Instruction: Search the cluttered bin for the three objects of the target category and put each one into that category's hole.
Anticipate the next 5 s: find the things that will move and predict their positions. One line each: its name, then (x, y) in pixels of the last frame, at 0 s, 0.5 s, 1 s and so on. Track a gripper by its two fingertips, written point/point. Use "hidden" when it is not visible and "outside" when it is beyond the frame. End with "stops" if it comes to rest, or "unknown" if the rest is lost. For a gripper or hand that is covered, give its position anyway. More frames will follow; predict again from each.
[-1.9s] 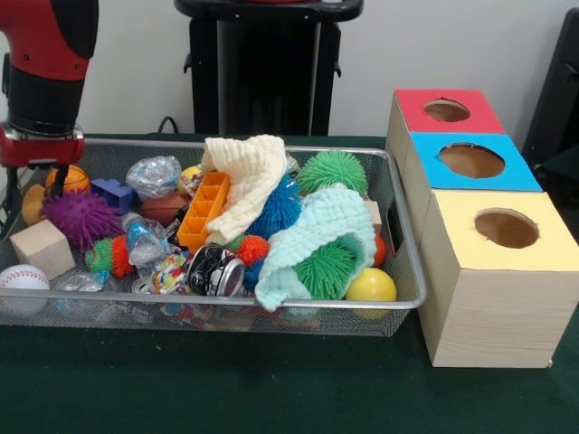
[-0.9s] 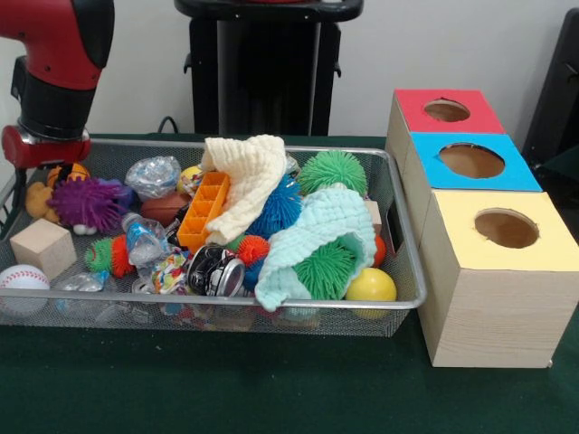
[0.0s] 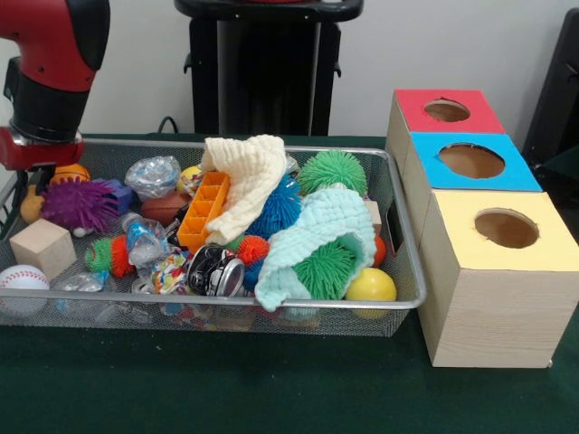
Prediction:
tan plush animal: (36, 205) (36, 205) (39, 202) (52, 164) (77, 136) (124, 116) (177, 101) (232, 103) (258, 101) (260, 99) (271, 115)
purple spiky toy: (79, 206) (79, 206) (83, 205) (93, 178) (116, 154) (165, 133) (218, 119) (274, 119) (300, 116) (302, 114) (314, 132)
small orange basketball: (69, 183) (69, 183) (71, 181) (74, 174) (79, 183) (85, 210) (98, 220) (105, 216) stops
crushed clear plastic bottle: (154, 177) (154, 177) (154, 177) (155, 177) (168, 174) (190, 169) (205, 159) (219, 146) (205, 154) (201, 156) (201, 156)
gripper: (32, 209)/(17, 211) (27, 210)/(21, 211) (32, 202)/(26, 202) (47, 153)/(42, 154) (76, 124)/(74, 124) (122, 104)/(120, 104) (180, 88)/(178, 88) (236, 92)/(234, 92) (261, 88)/(259, 89) (258, 84)/(256, 84) (270, 100)/(268, 101)

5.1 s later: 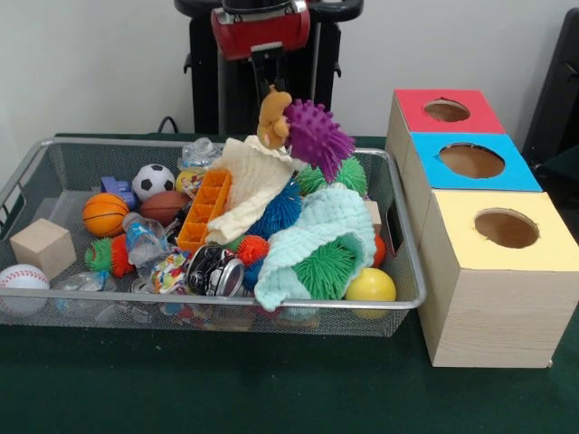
tan plush animal: (274, 119) (271, 172) (278, 192) (284, 205) (286, 211) stops
purple spiky toy: (318, 137) (314, 193) (327, 215) stops
gripper: (274, 108)/(273, 109) (273, 132)/(272, 132) (277, 135)/(241, 138) (270, 136)/(234, 138) (268, 153)/(231, 156) (253, 165)/(214, 165) (270, 154)/(230, 154) (338, 153)/(299, 154) (353, 174)/(316, 176) (289, 182)/(250, 183) (276, 183)/(236, 183)

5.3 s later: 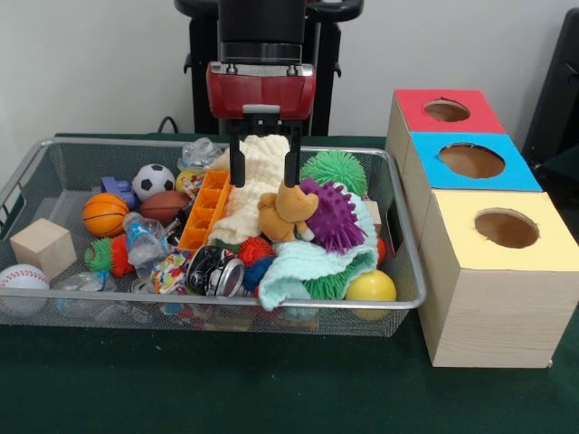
tan plush animal: (286, 211) (286, 211) (286, 211) (286, 211) (286, 211) (286, 211) (284, 213) (282, 214) (282, 207) (296, 167) (330, 100)
gripper: (282, 183)/(242, 183) (280, 183)/(240, 183) (282, 187)/(243, 187) (291, 188)/(253, 189) (299, 189)/(260, 190) (299, 192)/(261, 194) (303, 206)/(267, 208) (287, 210)/(287, 210) (287, 210)/(287, 210) (300, 165)/(300, 165) (339, 91)/(339, 91)

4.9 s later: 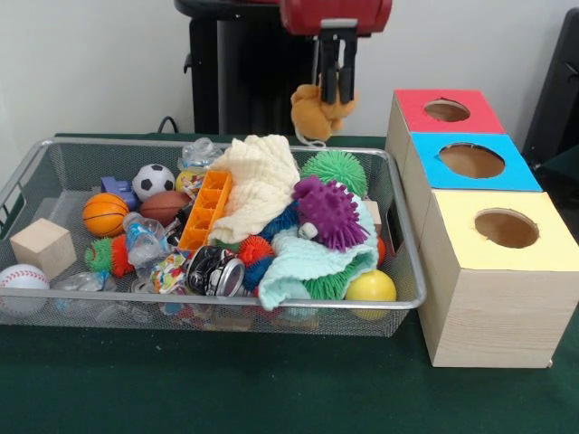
tan plush animal: (322, 109) (363, 68) (408, 38) (416, 49) (410, 79) (422, 85) (447, 74) (462, 66) (450, 68) (439, 73) (441, 74)
gripper: (332, 103)/(332, 103) (375, 54)/(375, 54) (411, 32)/(411, 32) (420, 44)/(420, 44) (411, 79)/(411, 79) (429, 86)/(429, 86) (455, 75)/(455, 75) (470, 64)/(470, 64) (456, 67)/(456, 67) (441, 73)/(441, 73) (441, 76)/(441, 76)

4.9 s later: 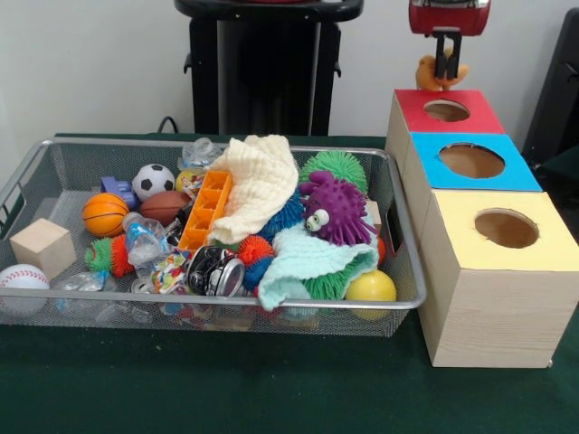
tan plush animal: (440, 74) (448, 72) (455, 70) (453, 72) (425, 97) (427, 105) (444, 105) (448, 105) (449, 103) (454, 97) (461, 93)
gripper: (441, 76)/(441, 76) (449, 78)/(449, 78) (462, 70)/(462, 70) (457, 70)/(457, 70) (429, 92)/(429, 92) (432, 106)/(432, 106) (450, 106)/(450, 106) (456, 107)/(456, 107) (454, 107)/(454, 107) (462, 92)/(462, 92) (476, 88)/(476, 88)

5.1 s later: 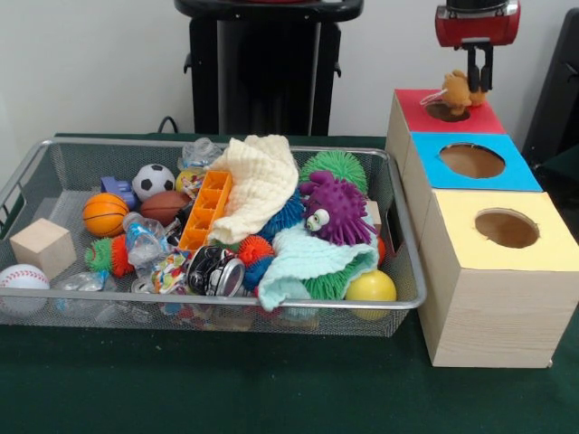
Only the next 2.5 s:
tan plush animal: (462, 92) (454, 104) (450, 108) (450, 108) hidden hidden
gripper: (475, 89)/(475, 89) (466, 109)/(466, 109) (464, 115)/(464, 115) (463, 116)/(443, 118) (464, 115)/(435, 117) (461, 113)/(432, 115)

